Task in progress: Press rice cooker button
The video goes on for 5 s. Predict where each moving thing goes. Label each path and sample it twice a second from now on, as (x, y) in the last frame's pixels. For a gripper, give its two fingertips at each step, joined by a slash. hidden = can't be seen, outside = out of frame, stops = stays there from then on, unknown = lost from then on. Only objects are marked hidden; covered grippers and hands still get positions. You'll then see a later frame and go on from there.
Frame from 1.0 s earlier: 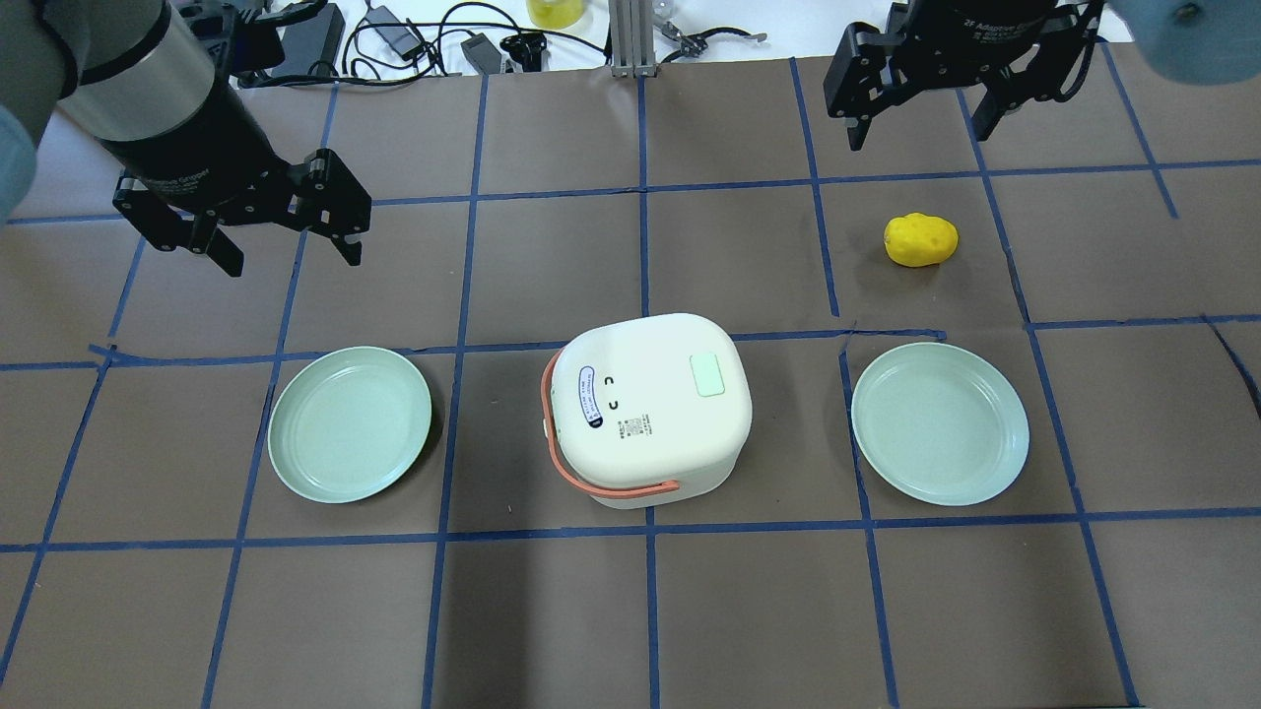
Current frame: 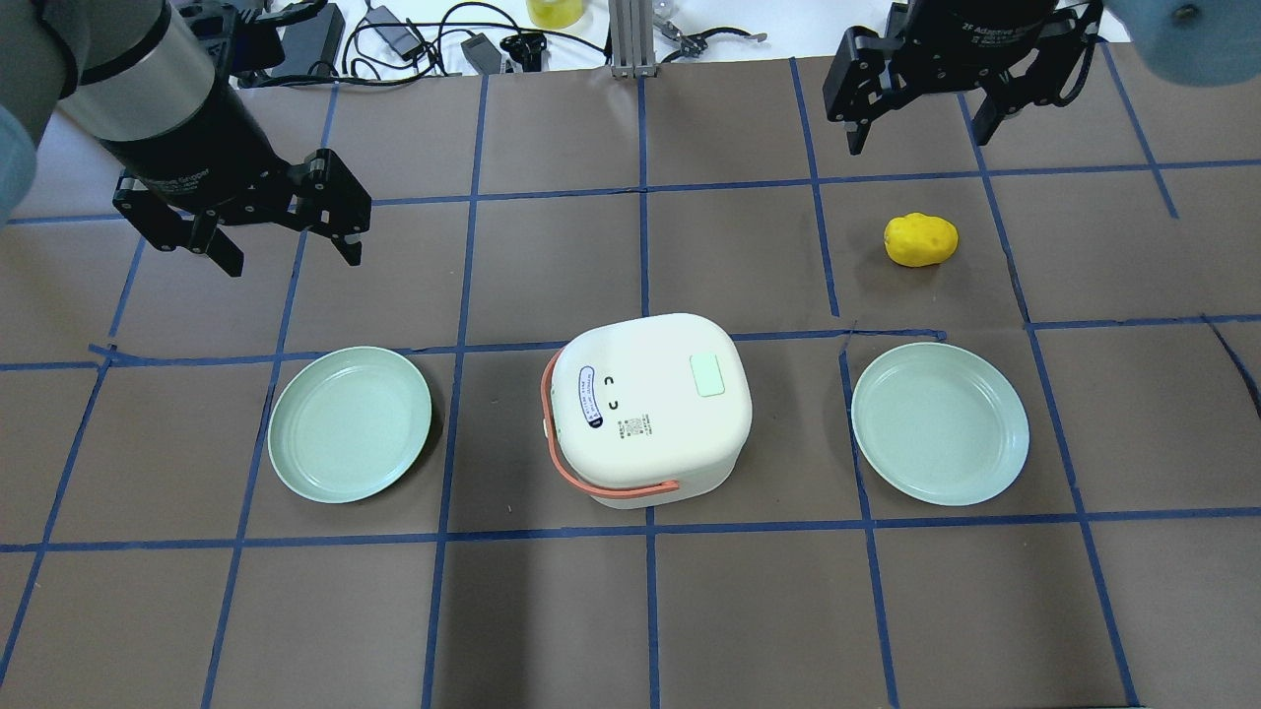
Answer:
white rice cooker lid: (650, 400) (650, 400) (650, 400) (650, 400) (650, 400) (650, 400) (652, 400) (644, 389) (558, 373) stops
robot's right gripper: (858, 144)/(973, 136) (858, 175)/(920, 171) (818, 263)/(818, 263) (739, 334)/(739, 334) (721, 367)/(721, 367) (716, 369)/(716, 369) (714, 365)/(714, 365) (695, 319)/(745, 318) (753, 224)/(857, 219) (857, 148)/(966, 139) (876, 132)/(987, 122)

